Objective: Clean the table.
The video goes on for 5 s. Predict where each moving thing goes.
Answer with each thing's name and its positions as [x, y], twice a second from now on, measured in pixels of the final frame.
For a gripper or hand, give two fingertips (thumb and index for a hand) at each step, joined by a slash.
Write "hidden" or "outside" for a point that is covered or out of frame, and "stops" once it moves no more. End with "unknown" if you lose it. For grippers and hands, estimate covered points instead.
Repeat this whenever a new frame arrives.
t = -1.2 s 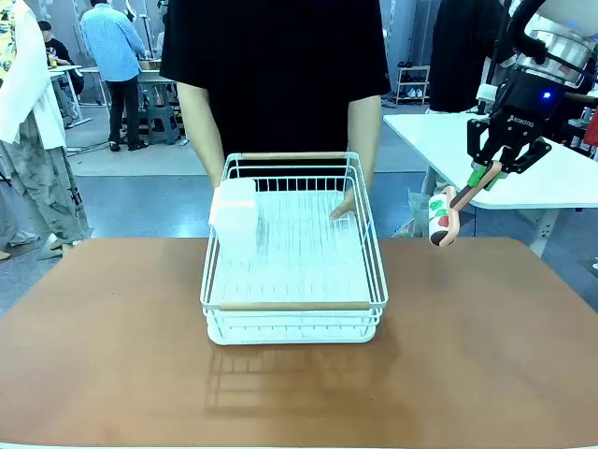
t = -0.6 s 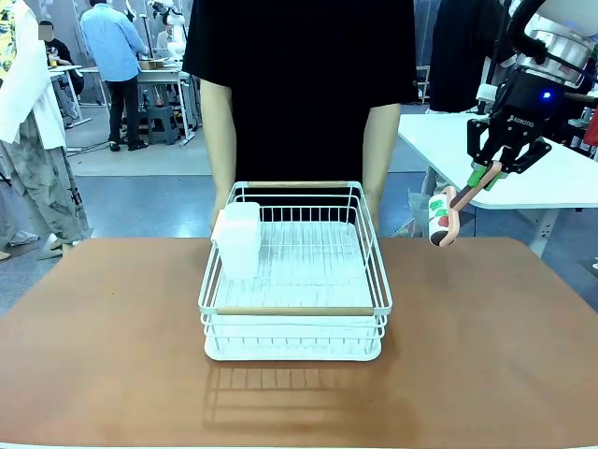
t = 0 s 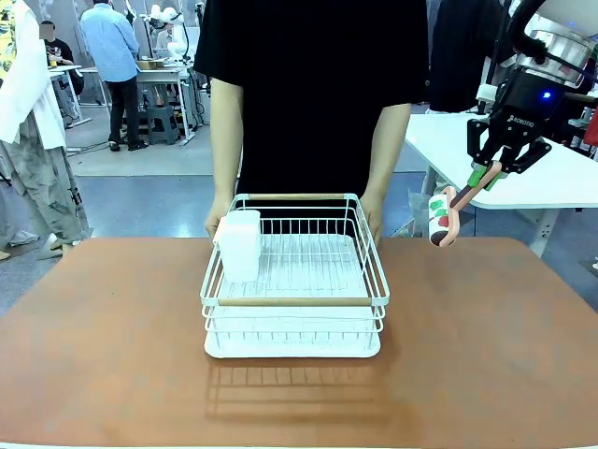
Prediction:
pink lint roller: [456, 207] [456, 207] [458, 207] [454, 225] [451, 240] [451, 248] [452, 255] [455, 264] [458, 273] stops
human hand on the left: [222, 234]/[214, 243] [215, 230]/[212, 235] [227, 222]/[223, 227] [229, 221]/[224, 227] [230, 223]/[226, 230] [227, 228]/[222, 236] [218, 232]/[212, 240] [211, 233]/[205, 241] [207, 234]/[200, 242] [206, 235]/[199, 243] [199, 236]/[193, 245]
human hand on the right: [366, 235]/[375, 246] [376, 224]/[381, 228] [373, 228]/[376, 234] [368, 224]/[372, 230] [353, 225]/[358, 232] [338, 230]/[344, 237] [339, 230]/[344, 237] [329, 230]/[335, 236] [321, 230]/[328, 235] stops
robot's right gripper: [484, 189]/[473, 185] [484, 189]/[473, 185] [488, 191]/[477, 186] [483, 213]/[476, 205] [471, 233]/[466, 225] [472, 240]/[468, 232] [472, 251]/[466, 240] [480, 269]/[463, 240] [500, 288]/[469, 255] [513, 273]/[475, 243] [515, 274]/[477, 244]

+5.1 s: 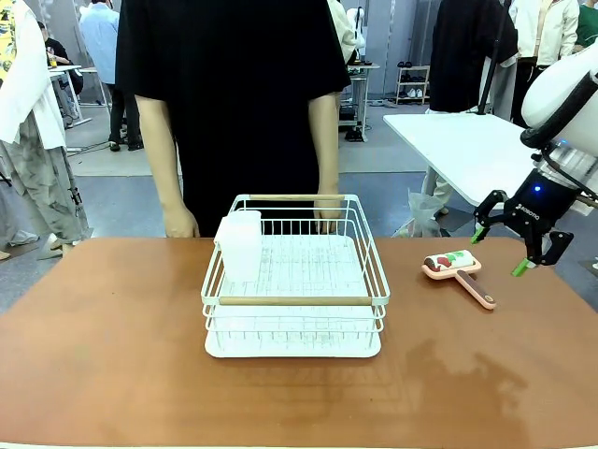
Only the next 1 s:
human hand on the left: [197, 236]/[192, 245] [203, 237]/[196, 246] [219, 230]/[212, 238]
human hand on the right: [317, 231]/[324, 237] [320, 231]/[326, 239] [332, 231]/[338, 238]

